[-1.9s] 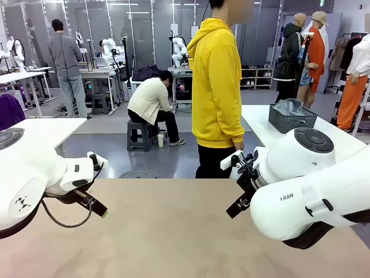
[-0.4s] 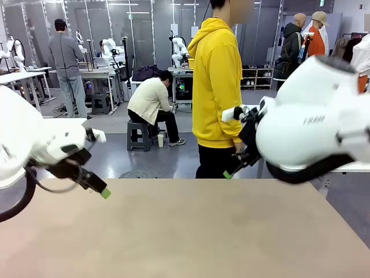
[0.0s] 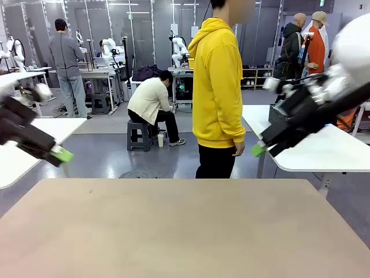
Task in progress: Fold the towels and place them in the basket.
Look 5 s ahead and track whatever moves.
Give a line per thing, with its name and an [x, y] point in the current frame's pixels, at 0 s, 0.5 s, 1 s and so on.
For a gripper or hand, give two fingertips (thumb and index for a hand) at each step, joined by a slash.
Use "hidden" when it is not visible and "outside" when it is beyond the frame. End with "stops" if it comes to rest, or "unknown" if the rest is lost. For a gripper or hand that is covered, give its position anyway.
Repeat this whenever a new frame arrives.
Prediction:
dark grey plastic basket: [293, 119] [293, 119] [293, 119] [293, 119] [293, 119] [290, 115] [290, 98] [294, 88] [297, 83] [297, 77] [297, 77]
green towel with loop: hidden hidden hidden hidden hidden hidden hidden [286, 86] [283, 92] [280, 96] [278, 99]
blue-grey towel: [289, 109] [289, 109] [289, 109] [289, 109] [289, 109] [288, 105] [287, 96] [284, 96] [283, 106] [284, 111] [284, 111]
hand on the left: [242, 151]/[235, 155] [242, 151]/[235, 156] [243, 151]/[236, 156] [268, 121]/[265, 127] [301, 111]/[302, 117] [300, 113]/[301, 120] [297, 94]/[298, 101] [299, 84]/[300, 89] [302, 80]/[303, 85] [302, 74]/[305, 78] [301, 74]/[303, 78]
hand on the right: outside outside outside outside [280, 95]/[284, 97] [278, 95]/[282, 97] [276, 82]/[280, 83] [276, 75]/[280, 75] [277, 73]/[280, 73] [276, 69]/[280, 68] [282, 68]/[287, 65]
robot's left gripper: [74, 162]/[66, 165] outside outside outside stops
robot's right gripper: [269, 155]/[251, 154] [340, 148]/[346, 128] outside outside outside stops

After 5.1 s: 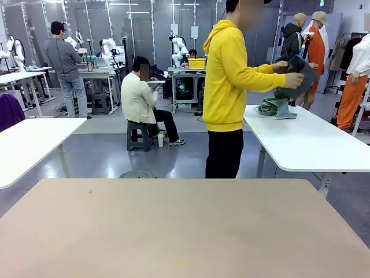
dark grey plastic basket: [297, 78] [293, 124] [315, 136] [334, 141] [341, 142] stops
green towel with loop: [278, 100] [279, 99] [279, 99] [279, 99] [279, 99] [279, 99] [279, 99] [272, 99] [263, 99] [255, 100] [247, 106]
hand on the left: [301, 74]/[303, 78] [301, 116]/[306, 122] [306, 132]/[313, 139] [251, 149]/[252, 154] [236, 154]/[232, 159] [253, 156]/[247, 161] [259, 167]/[253, 173] [261, 146]/[256, 151] [261, 116]/[259, 121] [262, 86]/[261, 91] [245, 98]/[245, 104]
hand on the right: [283, 68]/[288, 65] [284, 101]/[290, 104] [297, 114]/[304, 118] [311, 119]/[321, 120] [293, 120]/[302, 120] [262, 116]/[267, 117] [269, 97]/[272, 99] [268, 85]/[272, 87] [266, 75]/[270, 75] [263, 65]/[268, 64] [255, 73]/[260, 73]

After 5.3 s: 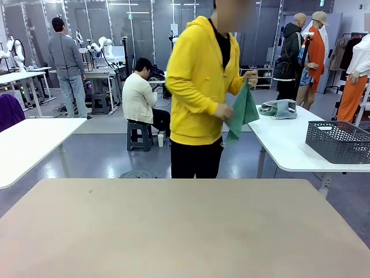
green towel with loop: [242, 111] [196, 143] [176, 172] [173, 200] [172, 224] [174, 230] [175, 233] stops
hand on the left: [232, 111]/[232, 118] [171, 127]/[170, 132] [142, 139]/[141, 145] [133, 149]/[133, 157] [129, 158]/[130, 167] [141, 166]/[145, 173] [162, 167]/[165, 173] [194, 159]/[195, 164] [227, 150]/[224, 156] [247, 156]/[241, 161] [255, 158]/[248, 163]
hand on the right: [249, 80]/[254, 81] [215, 112]/[218, 116] [206, 135]/[209, 141] [214, 152]/[217, 161] [224, 165]/[228, 174] [244, 160]/[251, 166] [255, 152]/[263, 155] [252, 139]/[258, 141] [249, 126]/[254, 127] [258, 110]/[263, 111] [271, 103]/[277, 101]
robot's right gripper: outside outside outside outside outside outside outside outside outside outside [337, 138]/[346, 156]

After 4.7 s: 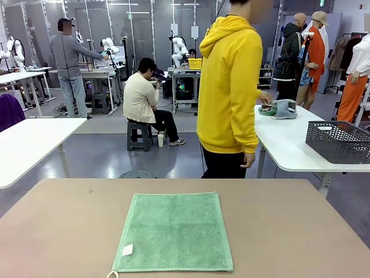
blue-grey towel: [285, 109] [285, 109] [280, 104] [268, 104] [268, 98] [266, 101] [264, 107] [261, 115] hidden [304, 90] [289, 112]
light grey towel: [272, 106] [272, 106] [272, 105] [277, 110] [280, 110] [280, 110] [280, 110] hidden hidden [280, 110] [280, 110]
hand on the left: [252, 163]/[245, 167] [257, 155]/[250, 159] [265, 123]/[261, 130] [272, 100]/[272, 107] [282, 78]/[283, 81] [280, 78]/[282, 82] [275, 89]/[276, 94] [269, 105]/[269, 112] outside [314, 74]/[318, 79] [289, 103]/[290, 109]
hand on the right: [265, 103]/[270, 104] [276, 103]/[281, 100] [280, 94]/[286, 91] [267, 92]/[273, 89] outside outside outside outside [267, 90]/[270, 90] [281, 77]/[286, 75] [271, 93]/[276, 92]
robot's left gripper: outside outside [13, 201]/[14, 170] [21, 205]/[26, 175] [22, 206]/[28, 175] [53, 220]/[62, 186] [85, 235]/[94, 202] [99, 251]/[107, 219] [109, 262]/[116, 231] [117, 271]/[122, 240] outside/[122, 249]
robot's right gripper: [365, 133]/outside [317, 147]/[328, 169] [296, 175]/[309, 205] [289, 181]/[297, 210] [289, 181]/[299, 210] [274, 197]/[284, 228] [251, 213]/[260, 245] [241, 222]/[250, 252] [234, 232]/[241, 262] [228, 242]/[234, 271] [227, 250]/outside

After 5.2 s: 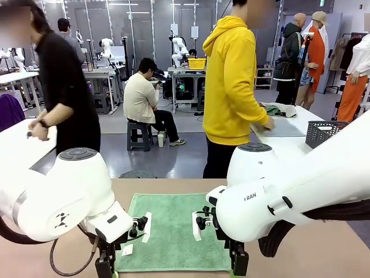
green towel with loop: [175, 233] [175, 233] [175, 233] [174, 233] [174, 234] [174, 234] [173, 232] [173, 230] [173, 228] [174, 224] [176, 221]
blue-grey towel: [279, 127] [276, 127] [273, 127] [273, 129] [271, 128] [270, 125] [270, 126] hidden hidden hidden [292, 149]
hand on the left: [272, 123]/[271, 130] [281, 126]/[280, 133] [291, 130]/[289, 136] [289, 132]/[287, 138] [282, 129]/[280, 135] [279, 126]/[275, 132] [277, 126]/[274, 133] outside outside outside [287, 140]/[285, 144]
hand on the right: [260, 107]/[265, 108] outside outside outside outside [273, 112]/[277, 113] outside outside outside outside outside
robot's left gripper: outside/[120, 251] outside/[118, 255] outside/[117, 259] outside/[118, 263] [118, 270]/[119, 267] [119, 267]/[120, 265] [116, 258]/[116, 256] [115, 256]/[116, 254] [116, 251]/[116, 248] [130, 219]/[130, 217] [133, 206]/[133, 205]
robot's right gripper: [228, 252]/outside [226, 253]/outside [228, 257]/outside [227, 264]/[227, 273] [226, 263]/[226, 268] [227, 265]/[227, 267] [225, 249]/[226, 251] [226, 244]/[226, 246] [226, 239]/[226, 241] [218, 211]/[218, 213] [218, 203]/[218, 204]

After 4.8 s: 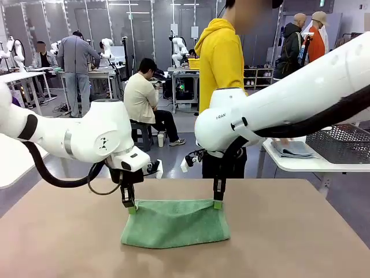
green towel with loop: [175, 224] [176, 216] stops
hand on the left: [287, 140]/[285, 144] outside [249, 145]/[243, 150] [249, 150]/[243, 154] [249, 152]/[243, 157] outside outside outside outside outside outside
hand on the right: outside outside outside outside [258, 100]/[263, 100] [261, 95]/[266, 93] [263, 90]/[268, 89] outside outside outside outside
robot's left gripper: [133, 212]/[133, 211] [134, 201]/[133, 200] [131, 201]/[131, 200] [130, 202]/[131, 201] [132, 203]/[133, 198] [133, 204]/[136, 189] [129, 203]/[132, 187] [129, 205]/[132, 188] [129, 204]/[133, 188] [130, 203]/[133, 186] [123, 178]/[121, 162]
robot's right gripper: [218, 207]/[218, 208] [217, 196]/[216, 197] [219, 195]/[218, 196] [217, 197]/[217, 198] [218, 195]/[216, 202] [217, 192]/[214, 201] [218, 185]/[215, 199] [218, 185]/[215, 200] [218, 185]/[215, 200] [218, 185]/[215, 200] [229, 182]/[216, 194]

